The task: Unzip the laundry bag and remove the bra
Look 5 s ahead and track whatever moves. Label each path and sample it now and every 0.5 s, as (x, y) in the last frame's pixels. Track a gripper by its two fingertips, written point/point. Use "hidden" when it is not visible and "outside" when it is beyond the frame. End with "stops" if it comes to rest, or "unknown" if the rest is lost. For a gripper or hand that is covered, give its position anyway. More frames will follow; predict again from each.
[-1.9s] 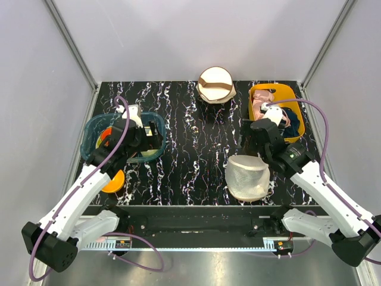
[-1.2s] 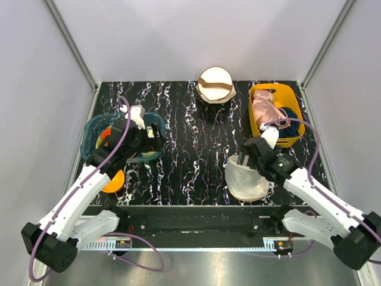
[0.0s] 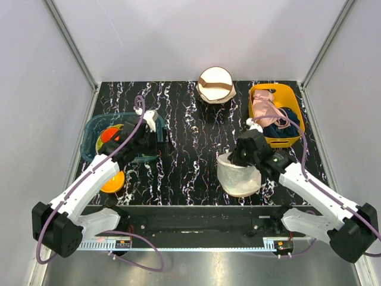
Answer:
white mesh laundry bag: (239, 175) (239, 175) (238, 172) (222, 163) (197, 156) (201, 158) (192, 139) (196, 142) (203, 169) (193, 189) (195, 183)
robot's left gripper: (156, 148)/(174, 149) (158, 150)/(176, 151) (160, 151)/(178, 151) (160, 150)/(178, 151) (167, 153)/(184, 153) (178, 167)/(190, 162) (185, 150)/(185, 150) (183, 139)/(183, 139) (196, 150)/(215, 162) (147, 131)/(169, 132) (137, 137)/(158, 135)
robot's right gripper: (229, 158)/(229, 158) (223, 167)/(243, 165) (232, 171)/(240, 169) (229, 161)/(229, 161) (206, 149)/(206, 149) (206, 151)/(206, 151) (205, 148)/(220, 152) (234, 153)/(252, 159) (242, 161)/(261, 169) (209, 166)/(230, 165) (171, 185)/(189, 175)

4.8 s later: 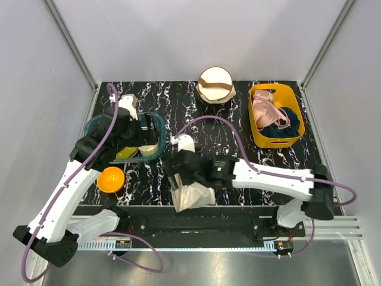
white mesh laundry bag: (193, 189) (198, 171) (199, 170) (196, 182) (193, 177) (191, 161) (188, 155) stops
robot's left gripper: (137, 135)/(159, 134) (140, 141)/(161, 141) (162, 149)/(177, 157) (176, 165)/(183, 174) (186, 173)/(186, 173) (189, 147)/(189, 147) (180, 152)/(180, 152) (168, 160)/(178, 150) (168, 166)/(180, 156) (171, 167)/(184, 158) (172, 171)/(185, 162)
robot's right gripper: (171, 179)/(191, 169) (180, 179)/(180, 179) (193, 167)/(193, 167) (192, 177)/(192, 177) (191, 168)/(198, 162) (206, 153)/(221, 151) (200, 163)/(208, 169) (198, 150)/(198, 150) (198, 157)/(198, 157) (200, 152)/(211, 151) (220, 153)/(234, 154)

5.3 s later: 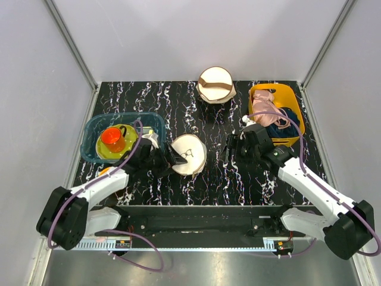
white mesh laundry bag: (188, 155) (190, 151) (185, 151) (186, 151) (190, 151) (203, 148) (208, 150) (208, 150) (207, 149) (204, 151) (203, 149)
robot's left gripper: (174, 170)/(186, 161) (185, 153)/(185, 153) (181, 153)/(181, 153) (181, 153)/(181, 153) (184, 153)/(184, 153) (190, 139)/(202, 132) (189, 156)/(201, 148) (200, 155)/(200, 155) (197, 142)/(197, 142) (177, 138)/(190, 130) (192, 151)/(192, 151)
robot's right gripper: (220, 157)/(234, 158) (199, 165)/(213, 163) (191, 168)/(199, 168) (195, 165)/(197, 165) (208, 164)/(208, 164) (206, 168)/(206, 168) (204, 170)/(204, 170) (206, 170)/(206, 170) (212, 171)/(212, 171) (203, 167)/(203, 167) (202, 169)/(202, 169)

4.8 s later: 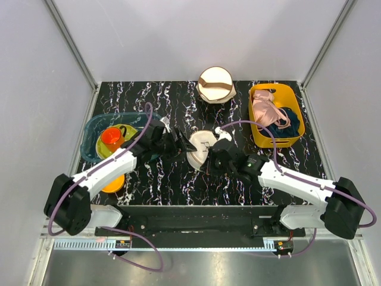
robot's left gripper: (184, 158)/(195, 149) (189, 139)/(189, 139) (186, 125)/(200, 119) (185, 150)/(199, 144) (198, 147)/(198, 147) (193, 131)/(202, 127) (184, 146)/(197, 142) (194, 157)/(206, 152) (196, 149)/(196, 149) (193, 134)/(205, 129) (190, 154)/(203, 147)
robot's right gripper: (202, 168)/(202, 168) (217, 165)/(217, 165) (209, 164)/(209, 164) (208, 165)/(208, 165) (210, 168)/(210, 168) (209, 166)/(209, 166) (207, 167)/(207, 167) (207, 167)/(207, 167) (216, 169)/(216, 169) (207, 168)/(207, 168) (203, 167)/(203, 167)

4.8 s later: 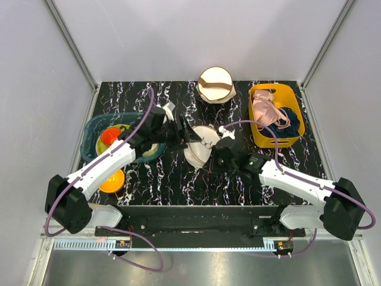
white mesh laundry bag: (202, 147) (202, 146) (205, 142) (208, 141) (206, 140) (206, 139) (212, 144) (217, 150) stops
robot's left gripper: (188, 146)/(201, 140) (200, 154)/(203, 152) (196, 142)/(196, 142) (200, 136)/(200, 136) (198, 135)/(198, 135) (201, 134)/(201, 134) (219, 140)/(232, 150) (190, 142)/(205, 145) (198, 149)/(198, 149) stops
robot's right gripper: (204, 167)/(204, 167) (203, 167)/(203, 167) (220, 159)/(220, 159) (219, 162)/(219, 162) (225, 157)/(226, 158) (235, 148)/(250, 151) (263, 140)/(279, 147) (240, 146)/(255, 151) (212, 146)/(224, 148) (200, 145)/(212, 147) (206, 141)/(206, 141)

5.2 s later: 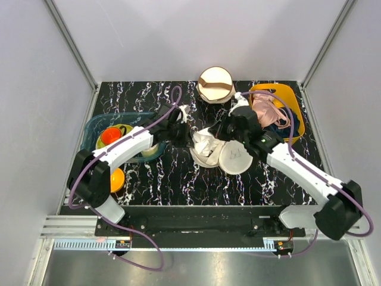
white mesh laundry bag: (220, 153) (221, 155) (219, 154) (214, 153) (213, 153) stops
white bra: (208, 144) (225, 127) (249, 110) (269, 112) (274, 114) (280, 120) (275, 122) stops
robot's left gripper: (194, 146)/(194, 146) (193, 149)/(193, 149) (194, 147)/(194, 147) (191, 149)/(191, 149) (190, 149)/(190, 149) (190, 149)/(190, 149) (191, 149)/(191, 149) (191, 150)/(191, 150) (191, 150)/(191, 150) (191, 151)/(191, 151) (190, 153)/(190, 153)
robot's right gripper: (210, 130)/(210, 130) (225, 107)/(225, 107) (263, 78)/(263, 78) (285, 100)/(285, 100) (297, 105)/(297, 105) (299, 102)/(299, 102) (273, 116)/(275, 117) (276, 95)/(286, 103) (205, 135)/(213, 137) (190, 149)/(200, 150) (197, 149)/(198, 149)

